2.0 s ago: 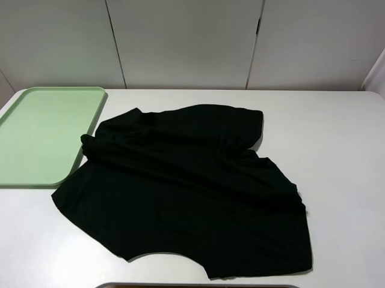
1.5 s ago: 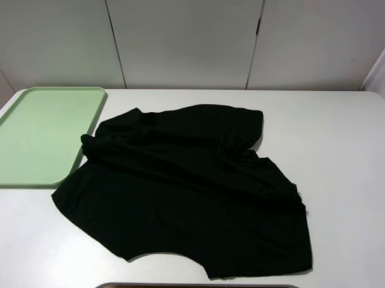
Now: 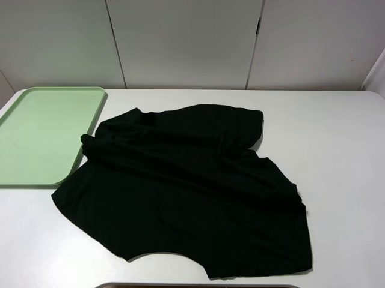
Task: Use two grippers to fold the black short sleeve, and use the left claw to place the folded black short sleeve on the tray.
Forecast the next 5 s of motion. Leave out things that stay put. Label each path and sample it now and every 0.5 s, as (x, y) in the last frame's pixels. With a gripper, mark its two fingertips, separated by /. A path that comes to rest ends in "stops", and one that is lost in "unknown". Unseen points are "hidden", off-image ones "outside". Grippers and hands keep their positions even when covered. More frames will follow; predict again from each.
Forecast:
left gripper: outside outside (69, 155)/(64, 150) (87, 135)/(81, 132) (91, 140)/(89, 131) (91, 152)/(92, 135) (92, 150)/(95, 135) (93, 152)/(97, 136) (96, 157)/(101, 140) (98, 160)/(104, 143) (99, 159)/(103, 148)
right gripper: outside outside (318, 185)/(334, 130) (302, 191)/(306, 149) (291, 200)/(294, 163) (284, 209)/(288, 175) (285, 213)/(289, 183) (287, 214)/(291, 186) (287, 214)/(291, 186) (287, 214)/(291, 186) (287, 209)/(290, 192)

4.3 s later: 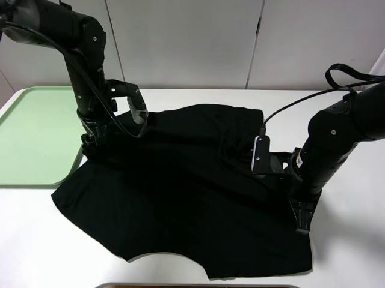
black short-sleeve shirt: (190, 188) (190, 188) (190, 188) (192, 183) (211, 110) (222, 102) (214, 122) (209, 137) (204, 144) (203, 158) (212, 173)
left gripper: (98, 159)/(105, 142) (99, 160)/(104, 146) (100, 157)/(103, 151) (100, 141)/(103, 138) (92, 77)/(95, 74) outside (88, 74)/(91, 71) (96, 89)/(99, 86) (95, 99)/(98, 96) (94, 125)/(96, 121) (98, 131)/(93, 119)
right gripper: (287, 214)/(291, 186) (287, 212)/(290, 189) (288, 205)/(290, 197) (293, 186)/(293, 182) outside outside (330, 67)/(329, 63) (309, 96)/(309, 92) (305, 111)/(304, 107) (314, 132)/(313, 127) (325, 155)/(322, 138)

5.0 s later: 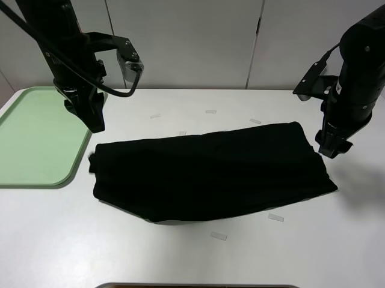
left gripper: (98, 131)/(93, 119) (92, 130)/(89, 113) (84, 13)/(77, 5) outside outside outside outside outside outside outside outside
right gripper: (325, 154)/(322, 137) (331, 155)/(324, 136) (332, 64)/(332, 40) outside outside outside outside (362, 91)/(360, 80) (324, 115)/(320, 102) (285, 145)/(282, 132) (226, 151)/(225, 143)

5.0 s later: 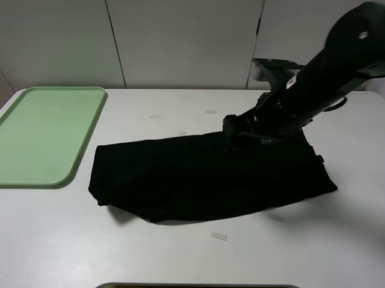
right gripper: (227, 151)/(226, 143) (211, 151)/(216, 146) (198, 170)/(216, 164) (189, 194)/(214, 177) (181, 199)/(212, 178) (169, 190)/(201, 173) (152, 200)/(183, 185) (152, 208)/(183, 192) (189, 193)/(222, 180) (274, 141)/(309, 141) (286, 141)/(318, 144)

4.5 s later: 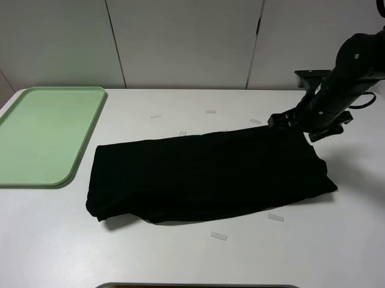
black short-sleeve shirt: (210, 175) (210, 175) (210, 175) (210, 175) (209, 175) (216, 173) (238, 167) (227, 170) (211, 172) stops
right gripper: (277, 139)/(313, 140) (286, 141)/(318, 144) (295, 142)/(323, 149) (304, 144)/(328, 153) (295, 144)/(308, 151) (299, 146)/(304, 149) (313, 136)/(317, 137) (276, 141)/(280, 142) (244, 145)/(248, 146) (209, 146)/(227, 152) (240, 135)/(252, 139)

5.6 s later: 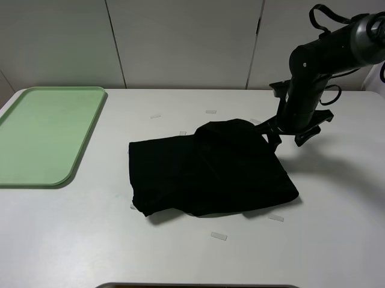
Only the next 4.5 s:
right gripper: (272, 149)/(299, 145) (244, 157)/(271, 156) (215, 161)/(244, 161) (194, 158)/(223, 163) (203, 136)/(233, 136) (307, 65)/(363, 57) outside outside outside outside

